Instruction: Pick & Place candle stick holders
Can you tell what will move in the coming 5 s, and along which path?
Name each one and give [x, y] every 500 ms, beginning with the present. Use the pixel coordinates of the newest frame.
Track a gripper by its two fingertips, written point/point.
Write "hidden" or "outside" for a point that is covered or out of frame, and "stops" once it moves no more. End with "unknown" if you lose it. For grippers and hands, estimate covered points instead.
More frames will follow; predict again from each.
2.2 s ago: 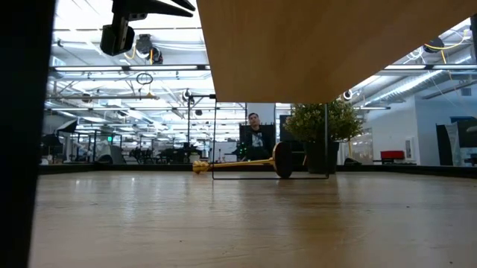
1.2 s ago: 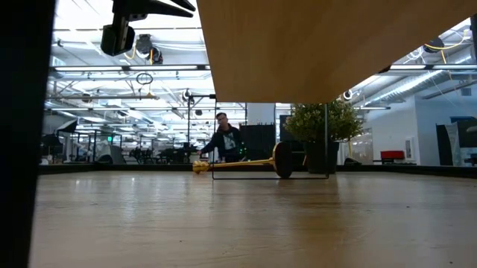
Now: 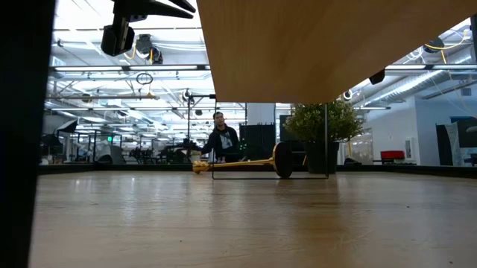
robot's left gripper: [192, 13]/[194, 8] [192, 13]/[194, 9] [192, 14]/[194, 9] [192, 13]/[194, 8] outside outside outside [197, 75]/[199, 73] [193, 100]/[195, 98] [210, 117]/[211, 114] [206, 130]/[211, 123]
robot's right gripper: [307, 55]/[307, 55] [308, 55]/[308, 55] [309, 57]/[309, 57] [298, 21]/[298, 21] outside outside outside outside outside outside outside

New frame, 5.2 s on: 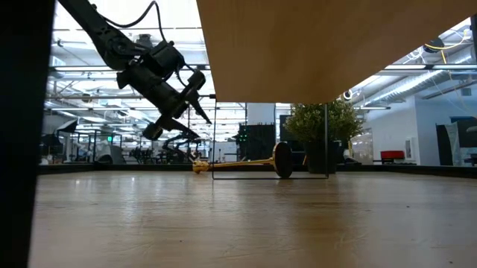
robot's left gripper: [202, 135]/[213, 122] [213, 147]/[222, 135] [237, 131]/[244, 120] [220, 118]/[225, 113] [216, 120]/[215, 119] [211, 141]/[209, 141] [212, 140]/[213, 140] [217, 138]/[224, 133] [219, 135]/[228, 127] [219, 133]/[227, 125] [154, 112]/[160, 103]

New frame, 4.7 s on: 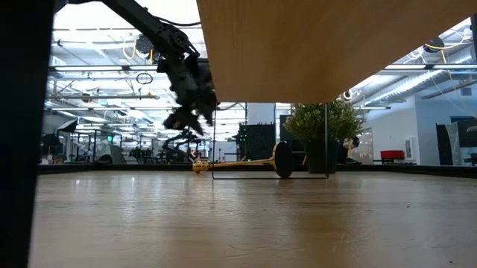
robot's left gripper: [202, 134]/[210, 125] [153, 92]/[159, 80] [120, 42]/[120, 25] outside [29, 18]/outside [8, 38]/outside outside outside outside outside outside

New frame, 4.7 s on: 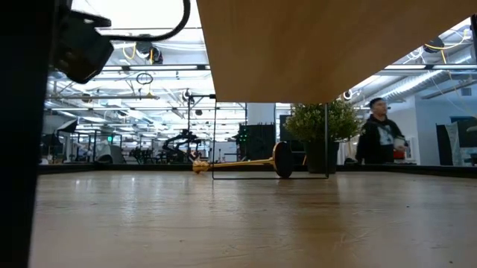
robot's left gripper: outside outside outside outside outside [70, 64]/[115, 28] outside outside outside outside outside

